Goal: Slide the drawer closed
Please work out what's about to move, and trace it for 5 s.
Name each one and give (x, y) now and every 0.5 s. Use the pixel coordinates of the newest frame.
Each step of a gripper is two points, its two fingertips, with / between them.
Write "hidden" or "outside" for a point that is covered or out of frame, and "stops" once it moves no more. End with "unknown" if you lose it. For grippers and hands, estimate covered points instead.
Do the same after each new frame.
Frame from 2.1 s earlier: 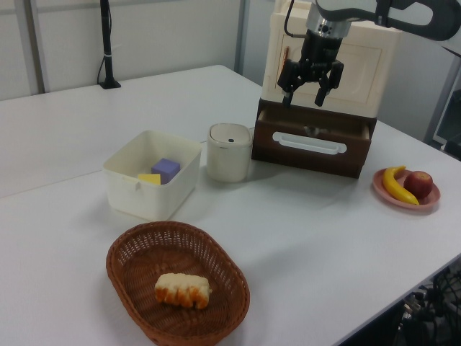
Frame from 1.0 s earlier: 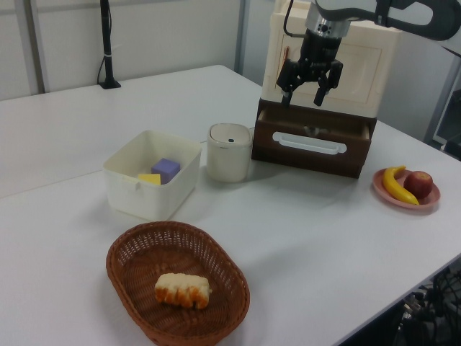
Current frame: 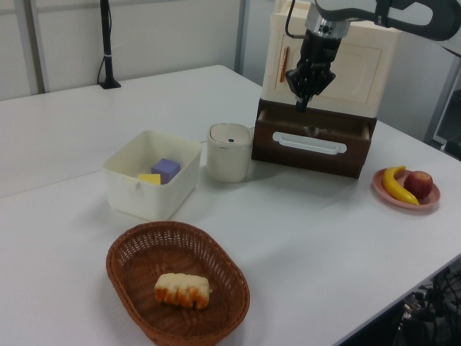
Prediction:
gripper: (300, 111)/(300, 111) (300, 112)/(299, 112) (300, 114)/(300, 114) (298, 117)/(298, 117) (286, 141)/(286, 141) (279, 140)/(279, 140) (284, 149)/(284, 149) (285, 148)/(285, 148) (285, 146)/(285, 146) (289, 149)/(288, 149) (294, 150)/(294, 150)

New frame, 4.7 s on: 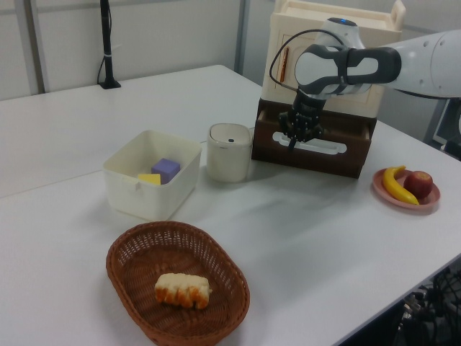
brown drawer with white handle: (313, 138) (314, 135) (315, 133) (315, 131) (316, 130) (316, 129) stops
gripper: (291, 150)/(291, 150) (295, 149)/(295, 148) (300, 142)/(299, 142) (303, 132)/(303, 132) (303, 133)/(303, 133) (305, 133)/(304, 133) (309, 130)/(308, 130) (308, 129)/(308, 128) (298, 127)/(298, 127) (287, 140)/(287, 140) (300, 139)/(299, 139)

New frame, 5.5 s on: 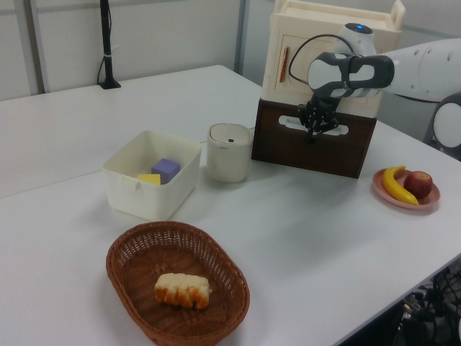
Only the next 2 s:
gripper: (309, 138)/(308, 138) (290, 146)/(290, 146) (265, 144)/(260, 146) (296, 115)/(268, 125) (301, 112)/(271, 114)

